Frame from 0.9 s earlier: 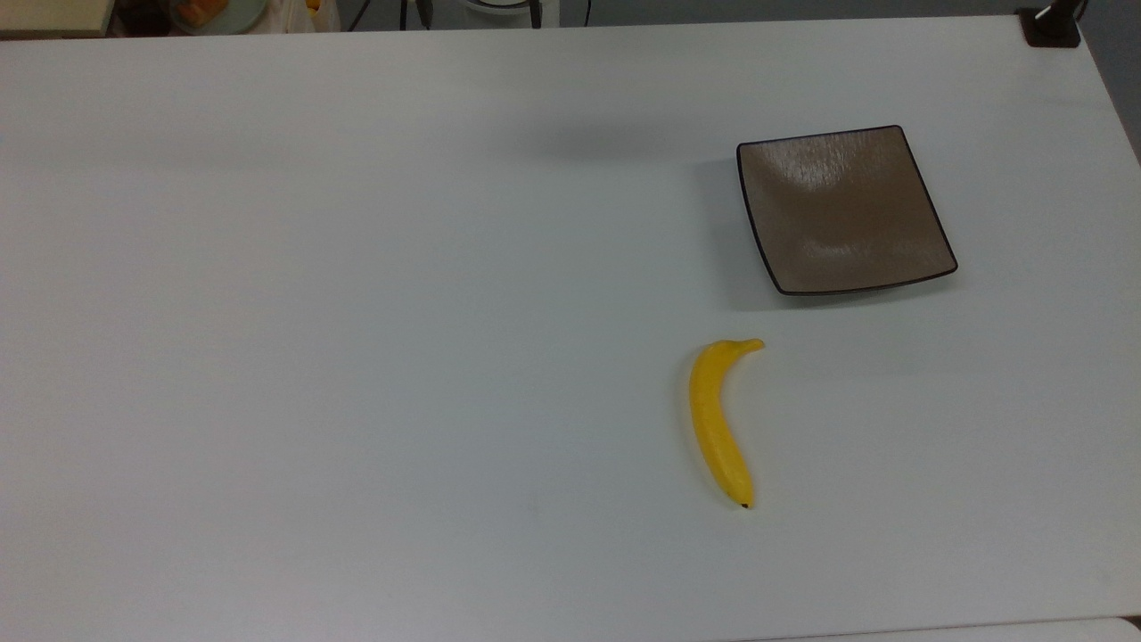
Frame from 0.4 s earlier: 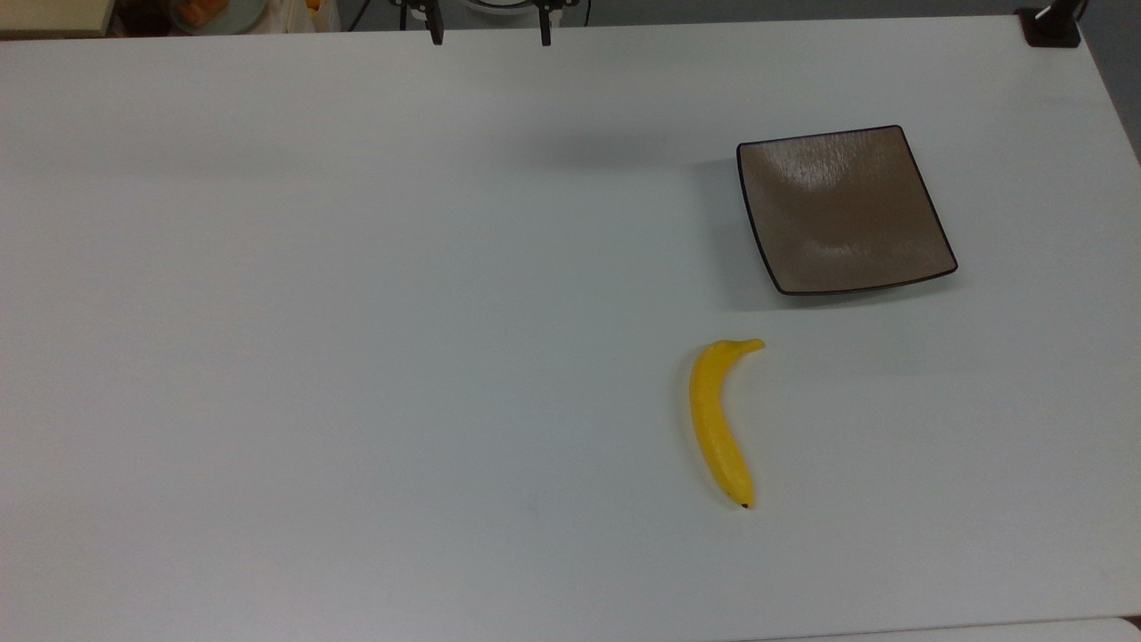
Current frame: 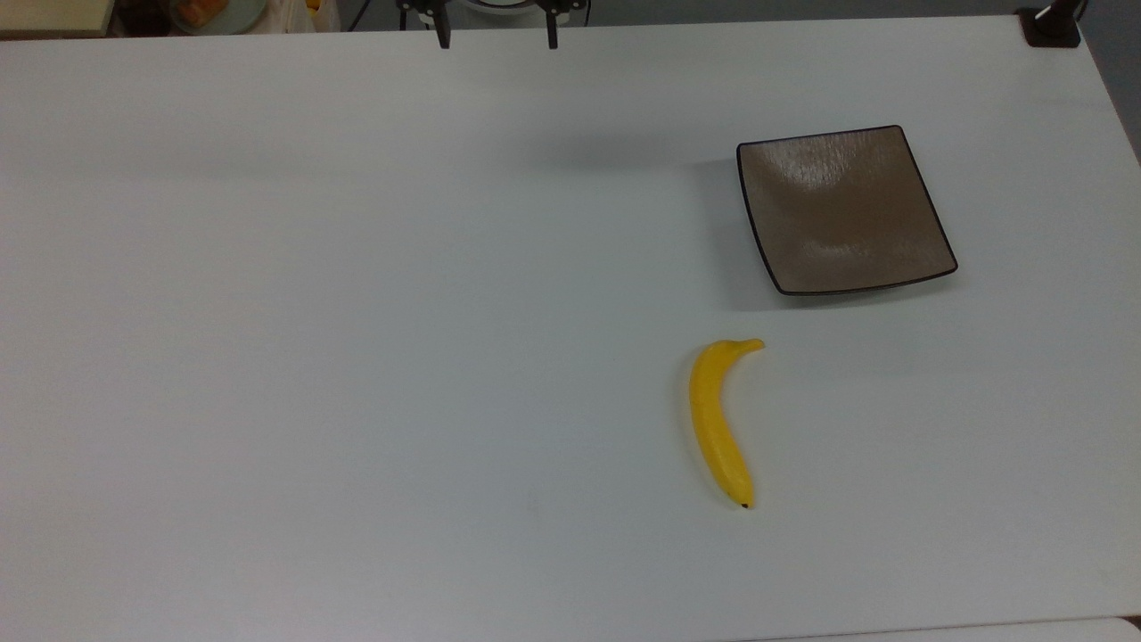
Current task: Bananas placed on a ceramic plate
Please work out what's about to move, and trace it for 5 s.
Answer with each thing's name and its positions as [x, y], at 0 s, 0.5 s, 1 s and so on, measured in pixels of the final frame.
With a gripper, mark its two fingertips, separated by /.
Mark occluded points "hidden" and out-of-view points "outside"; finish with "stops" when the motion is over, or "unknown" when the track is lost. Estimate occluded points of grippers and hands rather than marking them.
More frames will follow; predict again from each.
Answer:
yellow banana: [720, 417] [720, 417] [720, 417] [720, 417] [720, 417] [720, 417] [720, 417] [712, 419] [718, 408] [747, 333] [739, 191]
gripper: [453, 43]/[551, 44] [557, 91]/[658, 105] [638, 186]/[734, 206] [657, 326]/[746, 343] [652, 378]/[734, 393] [649, 394]/[729, 407] [660, 398]/[726, 407] [676, 403]/[713, 407] [684, 404]/[710, 406] [709, 317]/[739, 319] [697, 175]/[729, 175]

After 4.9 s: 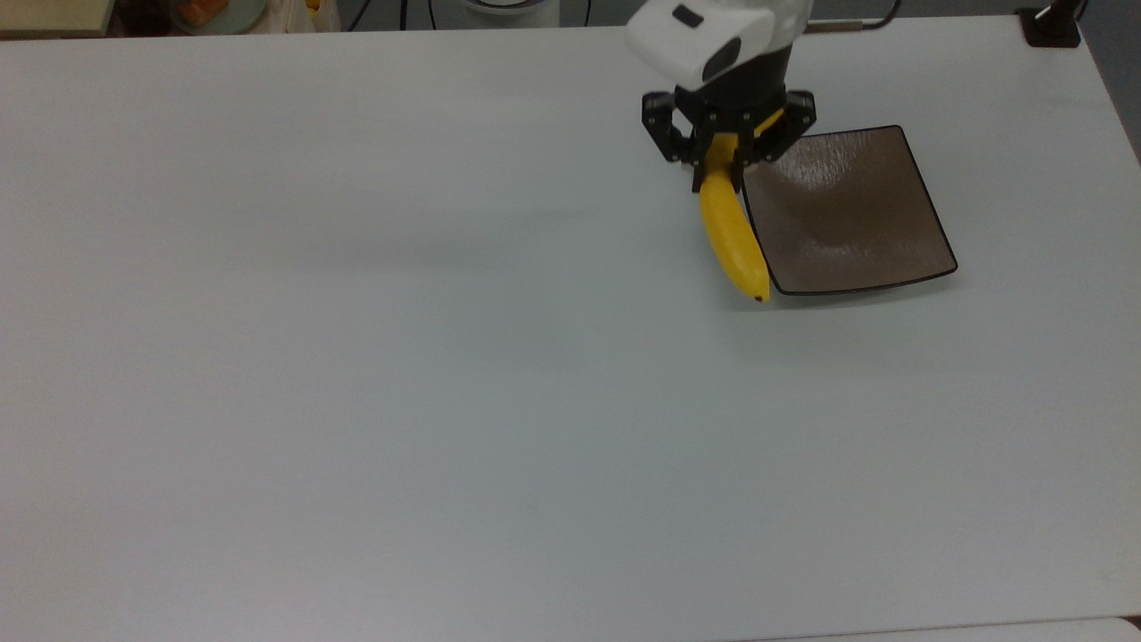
yellow banana: [736, 196] [759, 142] [793, 171] [827, 179] [825, 186] [819, 192] stops
gripper: [698, 188]/[730, 188] [722, 130]/[752, 131] [762, 157]/[789, 161] [802, 169]/[829, 171] [795, 177]/[820, 179] [792, 181]/[816, 184] [786, 181]/[821, 185] [772, 162]/[851, 170] [704, 60]/[793, 76] [531, 12]/[629, 20] [475, 34]/[573, 25]

